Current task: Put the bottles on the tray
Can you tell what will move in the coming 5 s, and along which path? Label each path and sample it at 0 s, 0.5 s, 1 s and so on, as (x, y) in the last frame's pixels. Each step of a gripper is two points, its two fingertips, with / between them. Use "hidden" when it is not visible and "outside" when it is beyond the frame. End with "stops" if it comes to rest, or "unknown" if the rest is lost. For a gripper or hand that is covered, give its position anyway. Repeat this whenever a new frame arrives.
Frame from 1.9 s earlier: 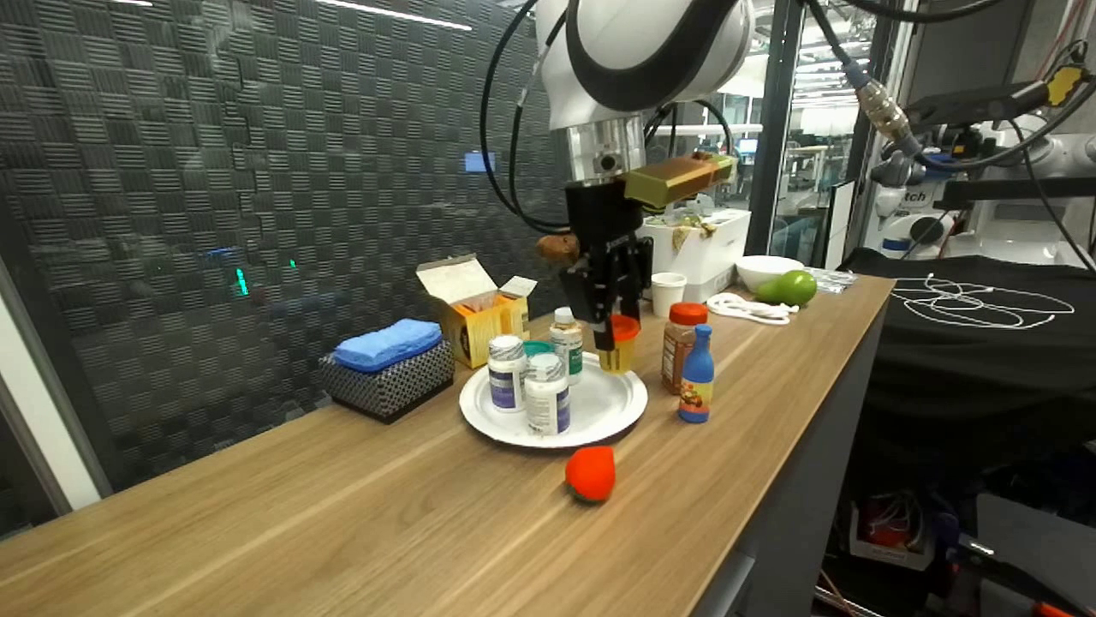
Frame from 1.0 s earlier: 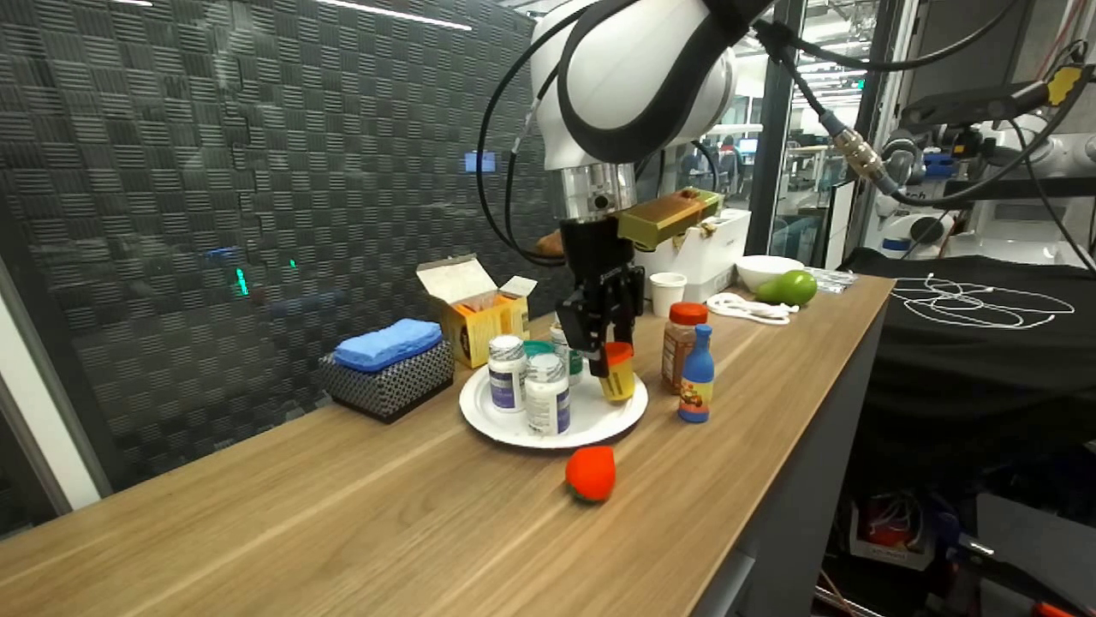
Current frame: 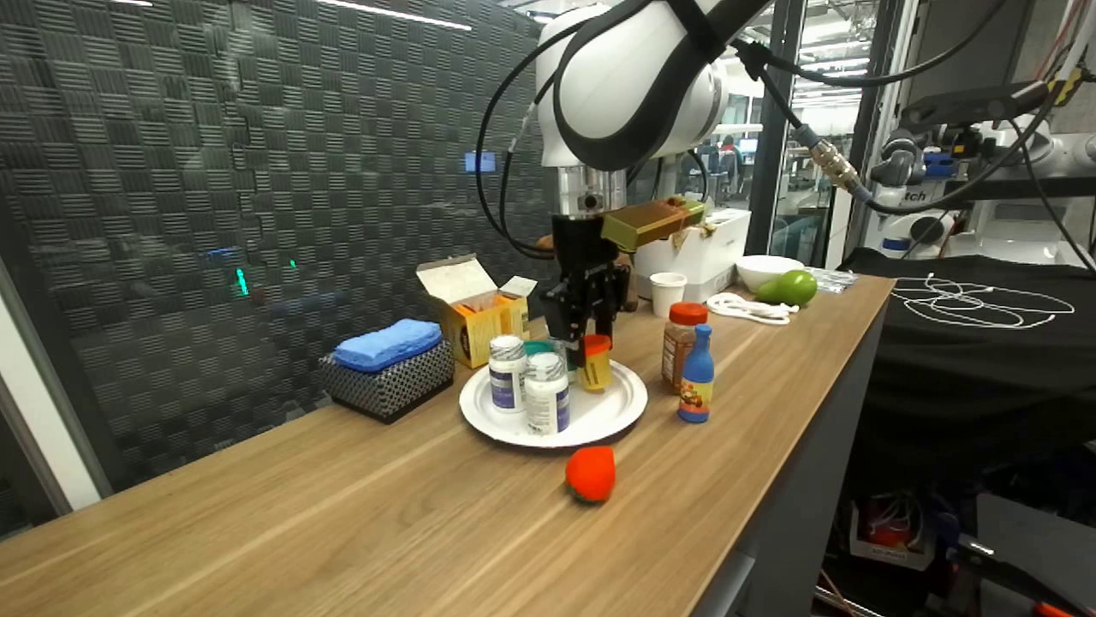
spice bottle with red cap: (683, 348) (683, 348) (683, 348) (683, 348) (683, 348) (683, 348) (682, 347) (680, 346) (662, 323) (624, 286) (602, 313)
gripper: (603, 350)/(580, 366) (608, 353)/(581, 372) (612, 313)/(570, 338) (647, 251)/(595, 266) (712, 271)/(655, 287) (734, 296)/(678, 314) (722, 309)/(666, 326) (706, 324)/(675, 332) (694, 298)/(664, 306) (637, 248)/(609, 259) (600, 257)/(572, 269)

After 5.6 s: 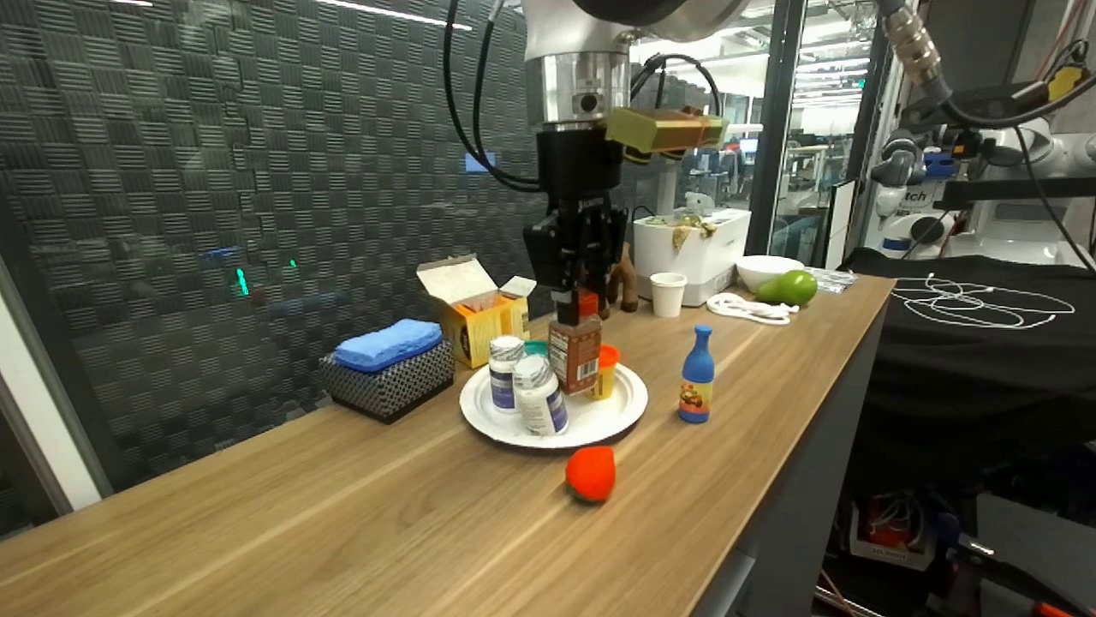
spice bottle with red cap: (575, 344) (580, 362) (582, 372) (571, 368) (555, 362) (545, 359) stops
gripper: (595, 309)/(571, 323) (597, 328)/(576, 344) (599, 337)/(580, 352) (587, 335)/(567, 349) (568, 332)/(548, 346) (558, 331)/(538, 344) (561, 323)/(530, 343) (592, 290)/(554, 314) (668, 294)/(627, 314) (710, 312)/(665, 335) (721, 328)/(680, 347)

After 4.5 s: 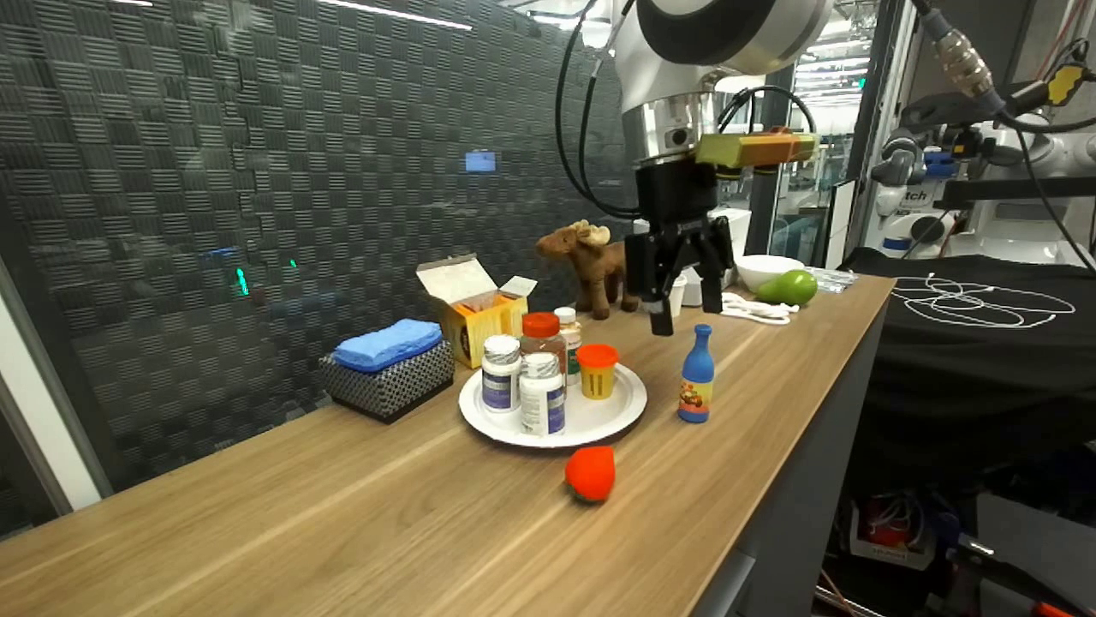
blue toy bottle: (697, 377) (697, 377) (698, 377) (698, 377) (697, 377) (697, 377) (697, 377) (697, 377) (684, 358) (653, 322) (623, 333)
gripper: (712, 314)/(667, 336) (720, 330)/(681, 347) (703, 340)/(691, 345) (694, 328)/(693, 328) (699, 315)/(678, 324) (725, 306)/(673, 327) (733, 319)/(684, 340) (720, 337)/(701, 346) (713, 332)/(702, 337) (672, 279)/(662, 285) (644, 294)/(634, 300)

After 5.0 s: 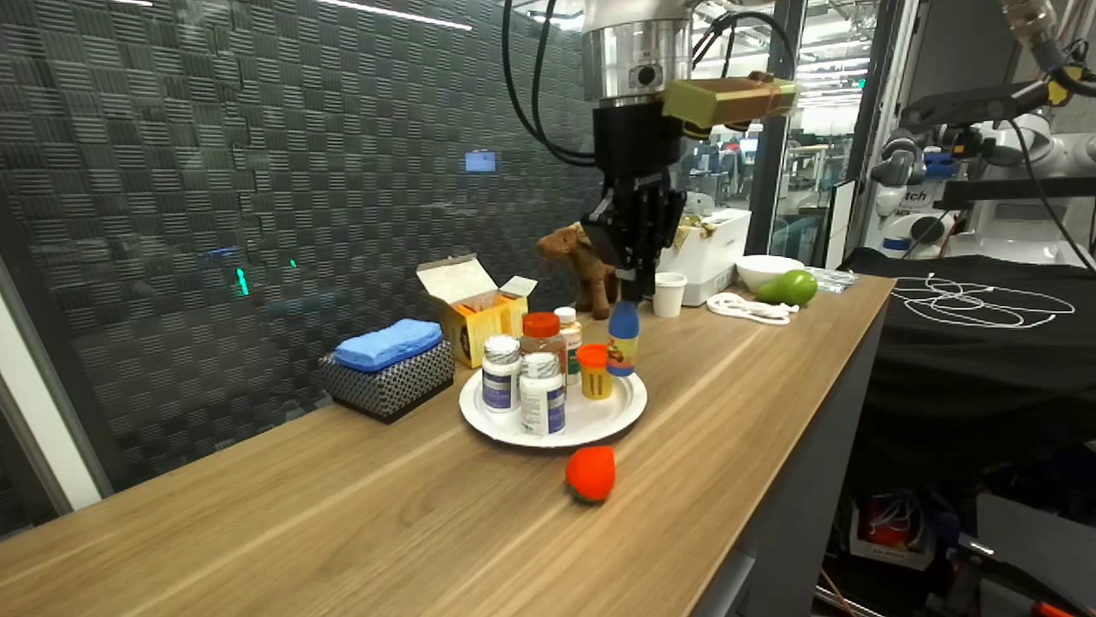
blue toy bottle: (623, 333) (602, 357) (601, 369) stops
gripper: (644, 294)/(634, 300) (623, 318)/(614, 323) (619, 329)/(611, 334) (609, 334)/(600, 339) (599, 331)/(590, 336) (597, 330)/(588, 335) (598, 334)/(590, 340) (625, 351)/(619, 356) (646, 355)/(623, 375) (659, 306)/(620, 335) (655, 264)/(614, 294)

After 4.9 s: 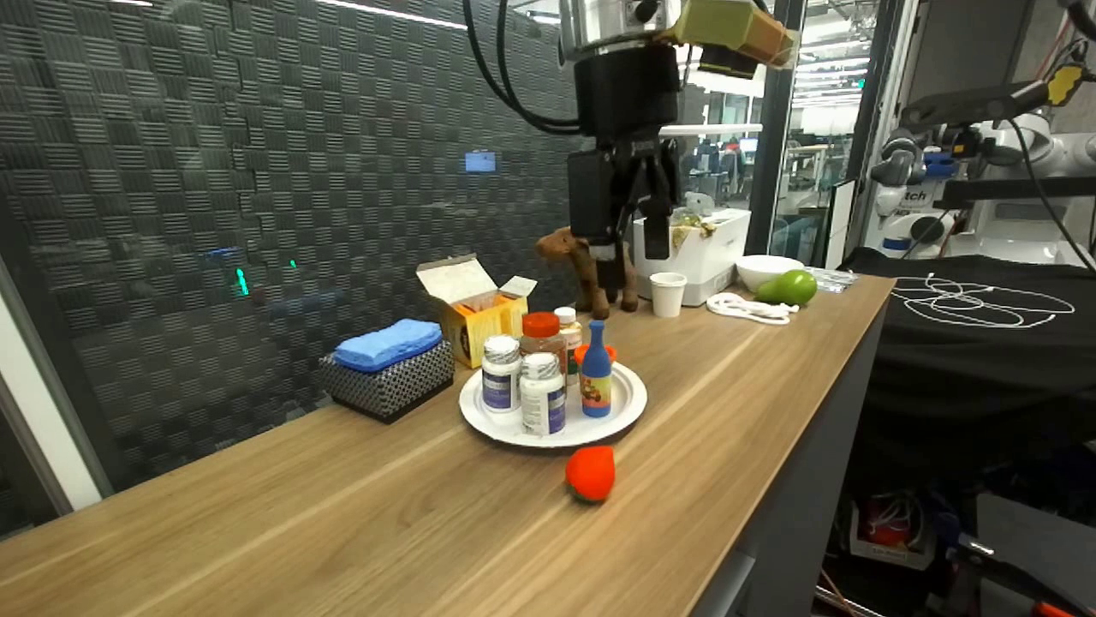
gripper: (656, 260)/(615, 289) (681, 357)/(666, 422) (692, 379)/(686, 453) (705, 391)/(671, 469) (689, 410)/(615, 471) (659, 416)/(576, 453) (658, 470)/(570, 502) (638, 480)/(556, 509) (609, 502)/(572, 516) (605, 508)/(581, 518) (637, 488)/(566, 524)

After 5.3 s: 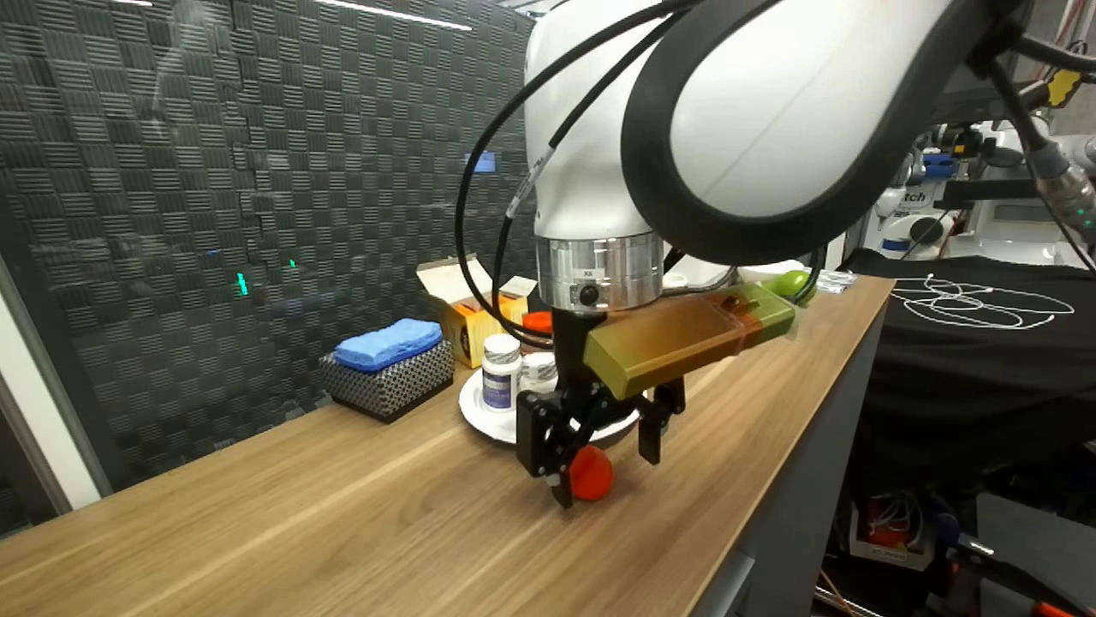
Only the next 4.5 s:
red plush strawberry: (589, 473) (591, 473) (591, 477) (592, 432) (600, 417) (589, 425) (583, 422) (575, 409) (568, 406) (560, 406)
gripper: (644, 461)/(565, 502) (627, 461)/(560, 496) (605, 483)/(564, 505) (604, 438)/(561, 457) (617, 425)/(578, 443) (605, 430)/(566, 448) (599, 428)/(559, 445) (594, 416)/(555, 433) (583, 410)/(544, 425) (577, 413)/(539, 427)

